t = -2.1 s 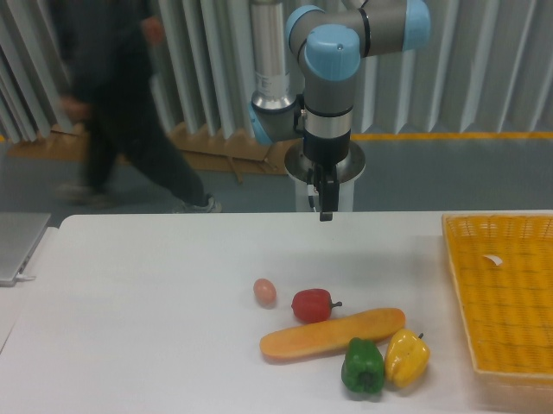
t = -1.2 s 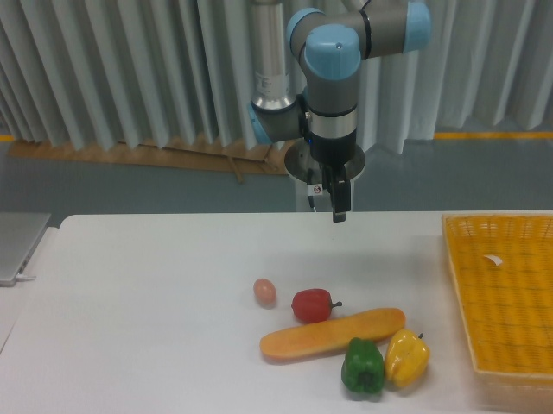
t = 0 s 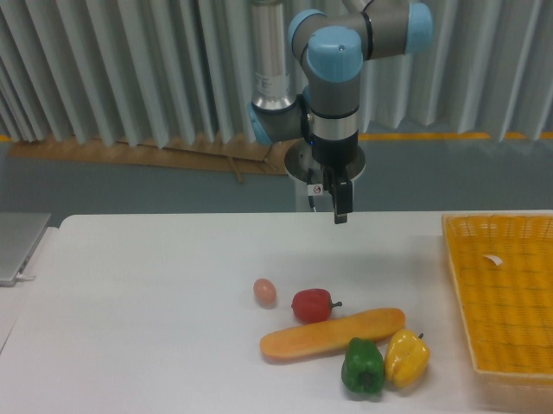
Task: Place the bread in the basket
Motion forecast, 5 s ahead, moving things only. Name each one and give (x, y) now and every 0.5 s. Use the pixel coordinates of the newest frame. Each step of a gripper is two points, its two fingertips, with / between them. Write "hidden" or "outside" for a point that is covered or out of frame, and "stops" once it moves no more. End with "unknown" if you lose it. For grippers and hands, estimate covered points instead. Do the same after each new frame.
robot gripper: (340, 223)/(328, 198) (344, 235)/(330, 207) (347, 248)/(331, 217) (348, 263)/(331, 231) (341, 291)/(326, 259) (333, 318)/(316, 285) (316, 334)/(303, 298) (315, 344)/(302, 309) (320, 351)/(306, 316) (324, 358)/(309, 323) (326, 362)/(311, 327)

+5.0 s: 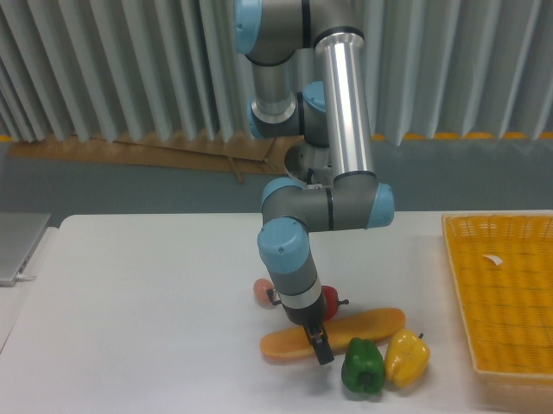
long orange baguette: (333, 334) (333, 333) (335, 328) (345, 306) (367, 284) (404, 265) (446, 256) (491, 246) (522, 241) (542, 239) (531, 249)
robot gripper: (326, 362)/(311, 327) (324, 353)/(313, 328) (325, 341)/(318, 324) (337, 320)/(329, 303) (358, 298)/(352, 281) (393, 278)/(391, 261) (434, 267)/(434, 250) (477, 257)/(479, 240) (507, 252)/(510, 236) (527, 252)/(530, 236) (516, 260)/(518, 242)

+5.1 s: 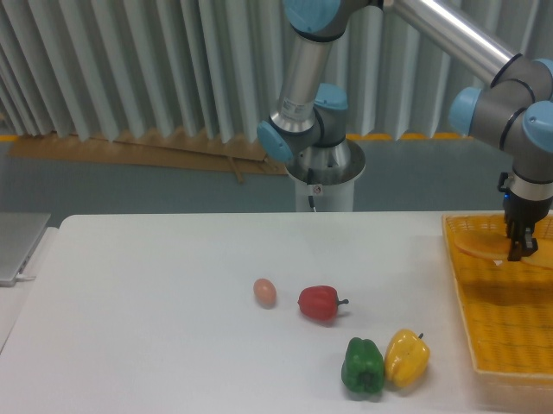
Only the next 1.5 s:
long orange baguette: (529, 250) (522, 261) (518, 268) (518, 268)
robot gripper: (514, 260)/(516, 243) (515, 266)/(511, 240) (516, 272)/(505, 238) (496, 275)/(483, 240)

